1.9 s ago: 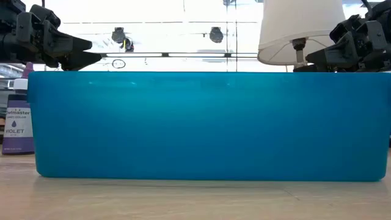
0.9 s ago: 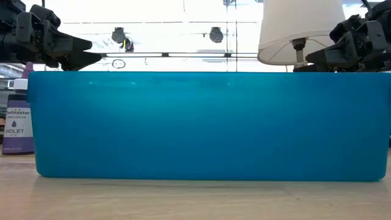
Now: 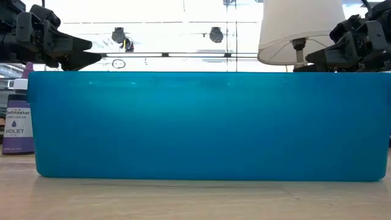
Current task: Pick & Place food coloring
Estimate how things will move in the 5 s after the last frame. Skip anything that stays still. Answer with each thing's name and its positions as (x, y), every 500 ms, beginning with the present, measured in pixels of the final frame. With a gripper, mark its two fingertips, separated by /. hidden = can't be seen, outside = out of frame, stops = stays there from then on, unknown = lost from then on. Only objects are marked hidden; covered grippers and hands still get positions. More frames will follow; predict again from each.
robot's right gripper: (306, 79)/(297, 89) (306, 79)/(297, 89) (306, 79)/(297, 89) (305, 70)/(299, 91) (304, 69)/(299, 91) (306, 56)/(299, 76) (321, 83)/(325, 88) (325, 116)/(329, 112) (332, 127)/(335, 121) (333, 126)/(334, 123) (315, 98)/(315, 98)

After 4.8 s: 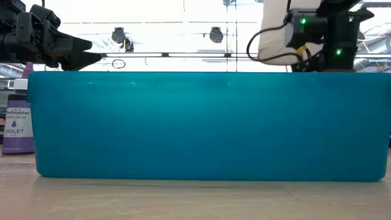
blue plastic bin: (210, 126) (210, 126) (210, 126) (210, 126) (211, 126) (216, 126) (216, 126) (216, 126) (216, 126) (216, 126) (195, 125)
dark food coloring bottle: hidden (291, 35) hidden hidden hidden (262, 116) (262, 116) (262, 116) (262, 116) (262, 116) (253, 116)
robot's right gripper: (328, 121)/(328, 119) (299, 44)/(295, 49) (277, 78)/(266, 77) (267, 122)/(259, 116) (269, 127)/(257, 118) (293, 67)/(285, 68) (323, 102)/(318, 98) (331, 136)/(325, 131) (290, 135)/(294, 131) (266, 141)/(274, 139) (251, 138)/(259, 137)

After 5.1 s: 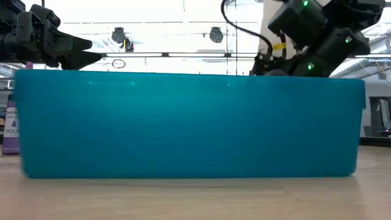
blue plastic bin: (189, 125) (183, 124) stops
green bottle with white cap: hidden hidden hidden hidden hidden hidden hidden hidden (292, 59) (291, 39) (281, 39)
robot's left gripper: (104, 55)/(95, 44) (104, 55)/(95, 44) (104, 55)/(95, 44) (104, 55)/(95, 44) (104, 55)/(95, 44) (104, 55)/(95, 44) (104, 55)/(95, 44) (104, 55)/(95, 44) (104, 55)/(95, 44) (106, 52)/(101, 33) (144, 33)/(137, 14)
robot's right gripper: (247, 135)/(254, 135) (247, 131)/(250, 130) (254, 139)/(262, 137) (261, 147)/(271, 144) (273, 154)/(282, 149) (284, 158)/(290, 154) (288, 161)/(288, 159) (280, 110)/(280, 110) (291, 65)/(290, 66) (291, 52)/(289, 53) (278, 49)/(277, 51)

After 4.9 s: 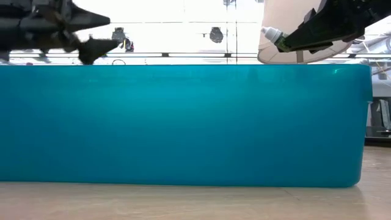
green bottle with white cap: (281, 40) (280, 34) (278, 28) (277, 23) hidden hidden hidden hidden hidden hidden hidden
robot's left gripper: (127, 40)/(118, 19) (236, 8)/outside (264, 19)/(275, 7) (273, 25)/(283, 12) (277, 21)/(280, 17) (193, 31)/(192, 29) (125, 123)/(121, 123) (117, 148)/(108, 150) (144, 97)/(133, 90) (147, 5)/outside (111, 60)/(104, 50)
robot's right gripper: (279, 51)/(278, 53) (280, 47)/(278, 49) (277, 34)/(275, 37) (276, 33)/(275, 35) (277, 33)/(275, 36) (279, 32)/(274, 39) (278, 28)/(273, 37) (277, 26)/(272, 34) (277, 26)/(272, 35) (288, 39)/(280, 46) (279, 51)/(275, 56)

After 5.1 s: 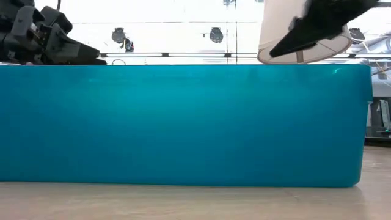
red food coloring bottle: hidden hidden hidden hidden hidden hidden hidden hidden hidden (261, 57) (250, 42)
robot's right gripper: (272, 58)/(270, 61) (276, 95)/(276, 95) (278, 124)/(280, 123) (273, 134)/(275, 132) (277, 139)/(279, 137) (275, 139)/(277, 137) (275, 139)/(277, 137) (276, 138)/(276, 137) (267, 113)/(267, 113) (263, 55)/(262, 56) (236, 25)/(233, 27)

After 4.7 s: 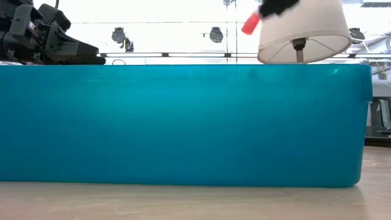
red food coloring bottle: (254, 20) (247, 57) hidden hidden hidden hidden hidden hidden hidden hidden hidden
robot's right gripper: (254, 20)/(252, 22) (248, 82)/(243, 83) (284, 141)/(278, 140) (265, 147)/(260, 145) (267, 151)/(255, 148) (270, 78)/(259, 83) (275, 53)/(269, 54) (274, 120)/(274, 117) (273, 137)/(274, 135) (273, 145)/(273, 142) (273, 145)/(273, 142)

